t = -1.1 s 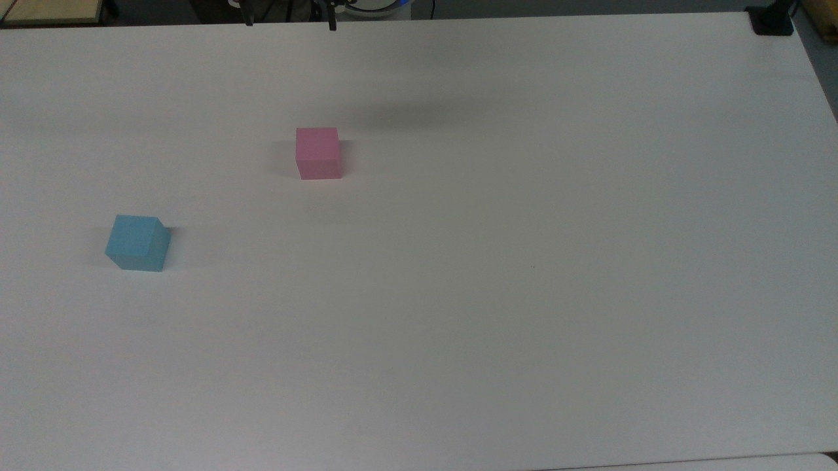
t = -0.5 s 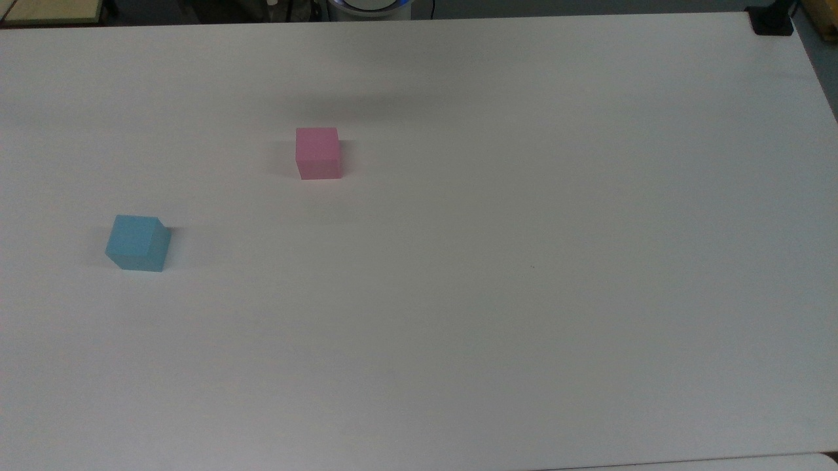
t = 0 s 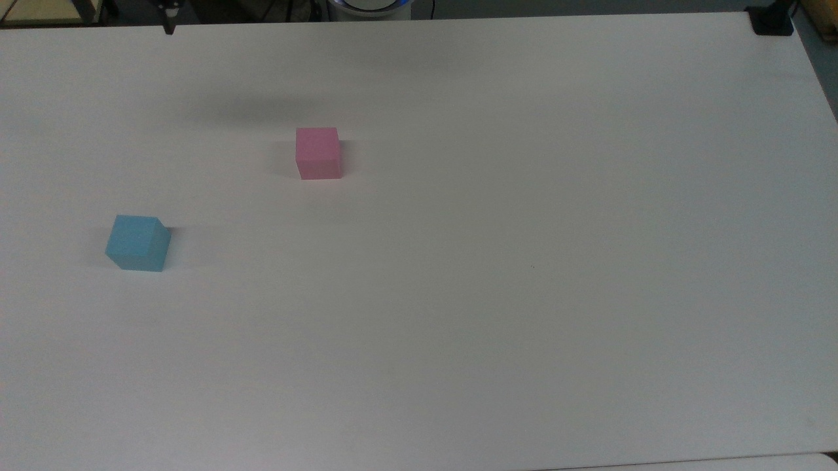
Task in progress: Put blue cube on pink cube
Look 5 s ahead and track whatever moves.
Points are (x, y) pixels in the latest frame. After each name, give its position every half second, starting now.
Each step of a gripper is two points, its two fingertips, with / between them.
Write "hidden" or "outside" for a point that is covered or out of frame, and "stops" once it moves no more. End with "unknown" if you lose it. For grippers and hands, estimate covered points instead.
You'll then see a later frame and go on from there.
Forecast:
blue cube: (138, 243) (138, 243) (138, 243) (138, 243) (136, 244) (108, 196) (97, 131) (235, 85) (361, 59) (325, 103) (308, 127)
gripper: (97, 23)/(171, 33) (73, 156)/(139, 169) (101, 209)/(161, 219) (109, 232)/(169, 241) (121, 250)/(160, 257) (94, 216)/(135, 223) (77, 126)/(124, 133) (191, 90)/(240, 91) (342, 66)/(386, 64) (307, 112)/(345, 114) (290, 135)/(326, 138)

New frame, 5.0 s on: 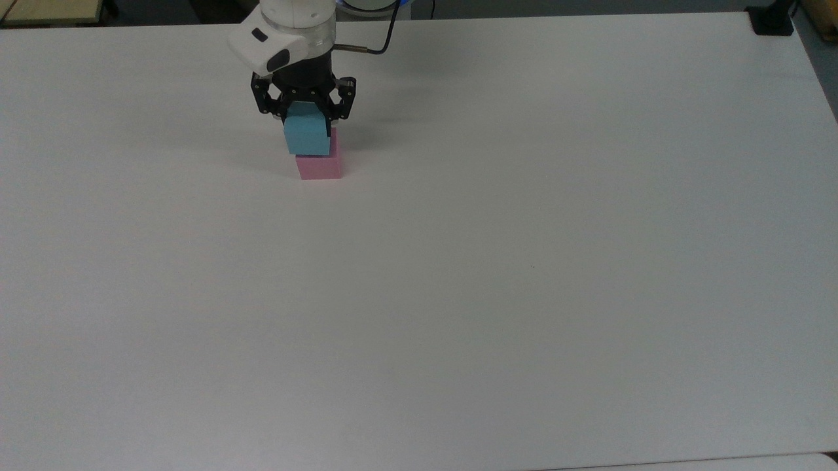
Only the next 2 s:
gripper: (290, 135)/(326, 137) (290, 138)/(326, 141) (279, 133)/(336, 138) (252, 72)/(319, 81) (242, 33)/(318, 40)

